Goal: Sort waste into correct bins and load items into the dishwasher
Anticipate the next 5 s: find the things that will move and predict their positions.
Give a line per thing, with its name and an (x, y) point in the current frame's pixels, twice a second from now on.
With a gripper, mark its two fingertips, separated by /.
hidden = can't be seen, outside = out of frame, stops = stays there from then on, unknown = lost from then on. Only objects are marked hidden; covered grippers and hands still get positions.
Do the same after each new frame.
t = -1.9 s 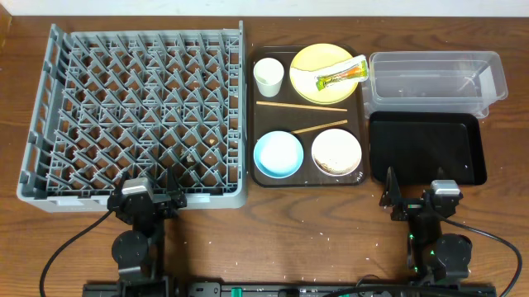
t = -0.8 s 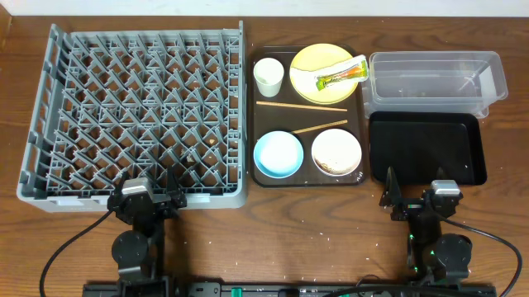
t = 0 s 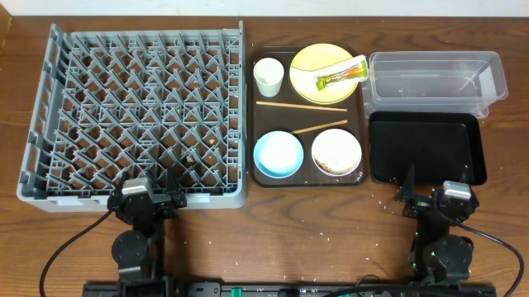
green and orange snack wrapper: (341, 76) (341, 76) (341, 76) (341, 76) (341, 76) (341, 76) (341, 77) (340, 78) (339, 80) (398, 48) (436, 67)
white paper napkin: (328, 74) (328, 74) (328, 74) (328, 74) (328, 74) (328, 74) (328, 75) (328, 77) (327, 79) (382, 51) (422, 72)
robot's right gripper: (413, 164)/(461, 173) (395, 156)/(440, 153) (388, 86)/(438, 63) (321, 21)/(352, 14) (313, 49)/(338, 59) (317, 44)/(343, 60) (316, 61)/(338, 75) (315, 67)/(337, 82) (326, 81)/(326, 81) (376, 42)/(376, 42) (439, 66)/(439, 66)

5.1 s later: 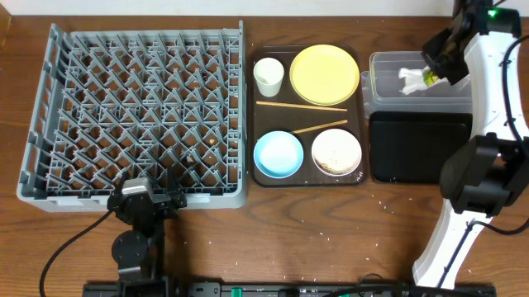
green and orange snack wrapper: (442, 74) (432, 97) (432, 97) (432, 97) (432, 97) (432, 97) (432, 97) (432, 97) hidden (432, 97) (432, 97)
white paper napkin: (428, 79) (423, 90) stops
pale pink bowl: (336, 153) (336, 153) (336, 153) (336, 153) (337, 153) (338, 152) (338, 149) (353, 141) (386, 131) (413, 135) (435, 137)
rice food scraps: (336, 154) (336, 154) (336, 154) (336, 154) (336, 154) (337, 154) (337, 152) (353, 144) (374, 133) hidden (427, 167)
robot's right gripper: (434, 66)/(439, 71) (413, 54)/(428, 63) (330, 103)/(351, 103) (305, 148)/(320, 146) (312, 155)/(318, 154) (314, 157)/(318, 156) (315, 158)/(315, 158) (318, 154)/(318, 154) (376, 128)/(376, 128) (411, 133)/(411, 133) (446, 135)/(446, 135)

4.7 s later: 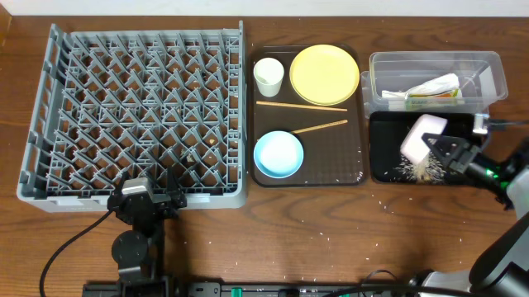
pale pink bowl: (423, 139) (445, 136) (450, 136) (446, 133) (423, 122) (387, 121) (365, 134) (344, 147) (339, 147) stops
rice food scraps: (422, 168) (431, 165) stops
robot's left gripper: (128, 176)/(168, 168) (128, 176)/(168, 168) (128, 176)/(168, 168) (128, 176)/(168, 168) (128, 176)/(168, 168) (128, 176)/(168, 168) (128, 176)/(168, 168) (128, 176)/(168, 168) (126, 176)/(165, 165) (130, 142)/(171, 130) (139, 112)/(177, 97)
robot's right gripper: (426, 136)/(426, 136) (453, 132)/(453, 132) (453, 131)/(453, 131) (457, 127)/(457, 127) (443, 110)/(443, 110) (349, 108)/(349, 108) (321, 124)/(321, 124) (318, 147)/(318, 147) (310, 144)/(321, 144) (294, 96)/(314, 95) (271, 55)/(292, 56)

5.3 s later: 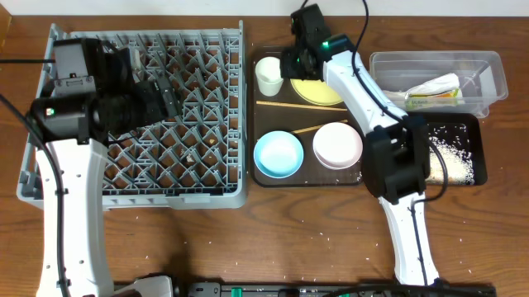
white cup: (269, 76) (275, 73) (267, 64) (241, 64) (212, 78) (203, 85) (205, 100) (206, 125) (208, 151) (213, 167) (214, 175)
robot's left gripper: (143, 113)/(180, 97) (146, 113)/(181, 98) (187, 109)/(205, 92) (206, 95)/(206, 79) (206, 94)/(205, 79) (205, 95)/(206, 83) (203, 98)/(207, 86) (189, 130)/(214, 119) (189, 160)/(217, 153) (197, 173)/(224, 166) (194, 175)/(229, 168)
robot's right gripper: (284, 70)/(297, 71) (286, 74)/(286, 74) (285, 53)/(285, 53) (229, 79)/(229, 79) (211, 70)/(211, 70) (198, 87)/(198, 87) (211, 68)/(224, 67) (287, 65)/(316, 72) (304, 71)/(342, 71) stops

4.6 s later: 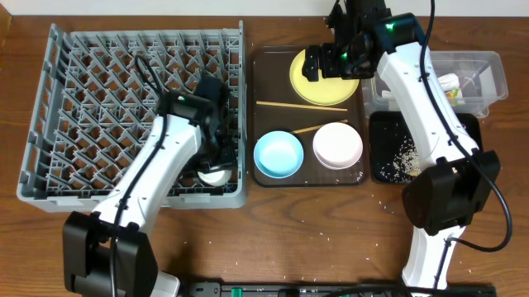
white cup: (214, 171) (214, 177) (214, 179) (214, 179) (214, 179) (211, 180) (207, 182) stops
light blue bowl: (279, 154) (279, 154) (279, 154) (279, 154) (282, 155) (281, 147) (261, 116) (210, 83) (175, 80) (187, 91) (188, 92)
robot's left gripper: (200, 175)/(227, 169) (193, 175)/(229, 168) (236, 134)/(271, 137) (260, 133)/(286, 149) (264, 142)/(277, 151) (269, 148)/(270, 149) (241, 100)/(243, 100) (159, 64)/(160, 64) (161, 85)/(162, 85) (170, 96)/(171, 96) (167, 96)/(168, 96)
robot's right gripper: (305, 71)/(343, 70) (305, 72)/(343, 71) (335, 62)/(374, 66) (362, 59)/(402, 66) stops

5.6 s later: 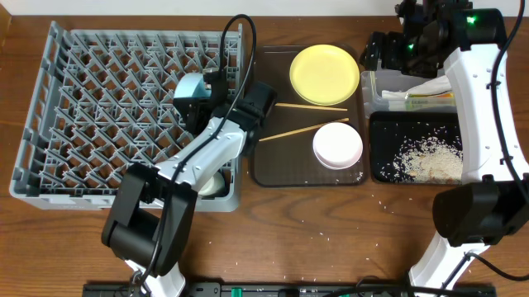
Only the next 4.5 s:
pale pink bowl: (337, 146) (337, 146) (337, 146) (337, 146) (337, 149) (328, 137) (295, 88) (198, 27) (180, 31) (192, 43)
light blue bowl: (191, 95) (208, 109) (215, 114) (217, 115) (217, 115) (217, 115) hidden (217, 115) (217, 115) hidden
robot's left gripper: (176, 102)/(177, 102) (189, 123)/(201, 125) (210, 113)/(241, 114) (281, 127)/(309, 128) (308, 150)/(331, 153) (314, 149)/(315, 149) (261, 74)/(262, 74) (167, 16)/(168, 16) (163, 32)/(164, 33) (177, 45)/(178, 46)

